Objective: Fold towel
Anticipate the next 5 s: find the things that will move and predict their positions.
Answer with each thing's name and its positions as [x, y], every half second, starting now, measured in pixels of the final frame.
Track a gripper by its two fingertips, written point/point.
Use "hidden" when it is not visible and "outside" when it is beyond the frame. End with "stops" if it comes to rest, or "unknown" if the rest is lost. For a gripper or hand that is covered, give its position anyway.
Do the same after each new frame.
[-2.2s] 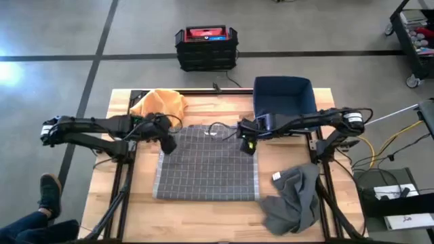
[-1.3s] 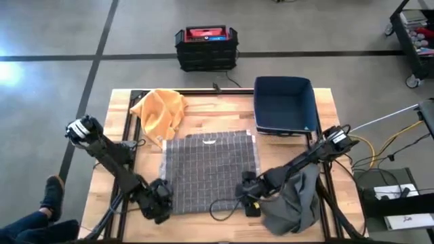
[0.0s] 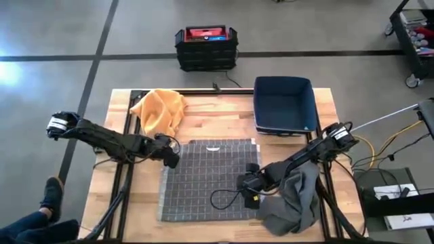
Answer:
left gripper: [170, 157]/[172, 164] [190, 167]/[192, 169] [188, 165]/[190, 168] [187, 162]/[189, 166] [186, 161]/[188, 165] [184, 161]/[186, 164] [183, 162]/[185, 163] [171, 154]/[173, 155] [166, 164]/[167, 169] [165, 180]/[165, 188] [164, 202]/[166, 204]

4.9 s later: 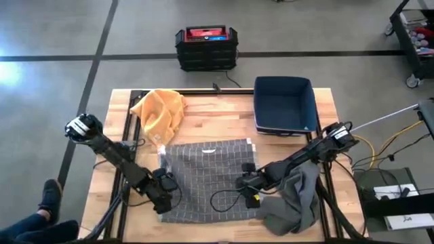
grey checkered towel: [210, 182] [206, 188] [207, 187] [209, 189] [210, 189] [210, 189] [210, 189] [208, 188] [206, 188] [204, 189] [203, 191]
left gripper: [165, 200]/[167, 202] [159, 210]/[161, 212] [167, 188]/[166, 195] [160, 191]/[161, 195] [164, 179]/[163, 188] [165, 170]/[163, 178] [166, 173]/[166, 177] [163, 173]/[165, 175] [161, 172]/[162, 176] [163, 183]/[164, 188] [166, 211]/[167, 213]
right gripper: [249, 195]/[247, 197] [251, 193]/[249, 195] [240, 184]/[238, 186] [243, 181]/[241, 183] [238, 182]/[236, 184] [244, 181]/[242, 183] [244, 181]/[242, 183] [244, 181]/[242, 183] [242, 180]/[240, 182] [239, 172]/[237, 174] [235, 157]/[233, 159]

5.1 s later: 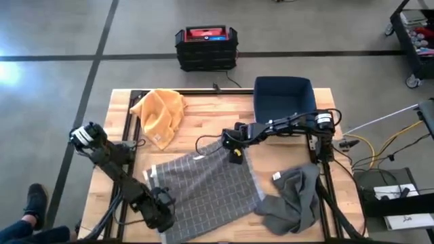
left gripper: [166, 216]/[168, 218] [162, 205]/[163, 208] [162, 186]/[163, 190] [161, 180]/[162, 183] [160, 176]/[161, 179] [159, 171]/[161, 176] [159, 166]/[162, 170] [160, 164]/[162, 167] [160, 165]/[162, 166] [157, 167]/[159, 168] [152, 170]/[154, 171]
right gripper: [235, 154]/[233, 156] [236, 161]/[235, 164] [242, 181]/[240, 183] [243, 190]/[241, 192] [242, 176]/[240, 180] [240, 154]/[240, 159] [242, 152]/[242, 158] [244, 152]/[244, 157] [246, 154]/[245, 157] [244, 153]/[243, 155] [241, 150]/[240, 152]

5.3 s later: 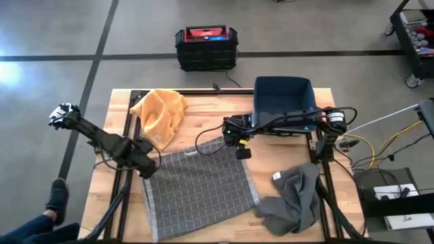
left gripper: [150, 171]/[152, 173] [147, 173]/[149, 174] [146, 173]/[148, 175] [149, 178]/[151, 183] [160, 201]/[162, 206] [157, 203]/[159, 206] [167, 199]/[168, 205] [174, 200]/[174, 211] [164, 223]/[160, 234] [157, 230]/[154, 238] [154, 233]/[154, 236]
right gripper: [239, 149]/[238, 151] [236, 149]/[235, 151] [233, 145]/[232, 150] [233, 145]/[234, 153] [242, 172]/[243, 178] [249, 190]/[249, 194] [240, 194]/[241, 200] [232, 193]/[235, 203] [242, 209]/[244, 221] [246, 213]/[248, 223] [248, 217]/[248, 221]

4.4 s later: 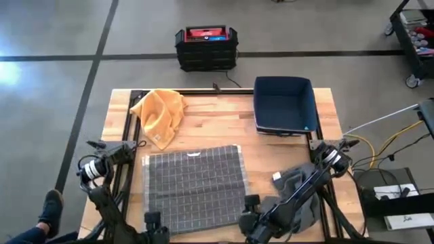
grey checkered towel: [195, 191] [195, 191] [197, 190] [203, 198] [203, 192] [202, 184] stops
left gripper: [157, 229]/[154, 239] [155, 232]/[154, 237] [155, 231]/[155, 233] [156, 237]/[156, 239] [158, 216]/[158, 218] [159, 189]/[159, 192] [159, 182]/[159, 185] [158, 180]/[158, 183] [160, 179]/[160, 184] [159, 180]/[159, 187] [158, 179]/[159, 188]
right gripper: [246, 212]/[248, 223] [248, 216]/[248, 221] [250, 215]/[250, 217] [255, 218]/[255, 221] [252, 197]/[252, 199] [245, 173]/[245, 176] [244, 166]/[244, 169] [241, 163]/[241, 166] [241, 163]/[241, 168] [245, 167]/[246, 174] [244, 169]/[246, 178]

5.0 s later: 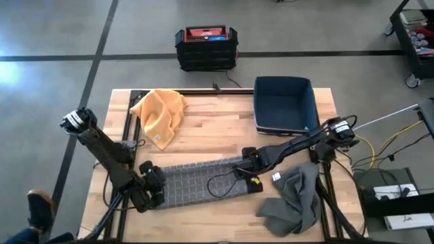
left gripper: [158, 179]/[159, 188] [166, 183]/[170, 192] [165, 178]/[163, 190] [160, 180]/[158, 189] [158, 181]/[156, 189] [157, 183]/[157, 188] [158, 185]/[158, 188] [159, 183]/[159, 185] [158, 178]/[159, 180] [159, 177]/[159, 182] [163, 183]/[163, 187]
right gripper: [244, 169]/[246, 178] [254, 173]/[256, 183] [245, 162]/[247, 173] [248, 160]/[250, 170] [249, 163]/[251, 171] [251, 165]/[252, 170] [251, 166]/[251, 169] [253, 167]/[252, 169] [252, 166]/[252, 168] [250, 161]/[252, 168] [244, 178]/[244, 183]

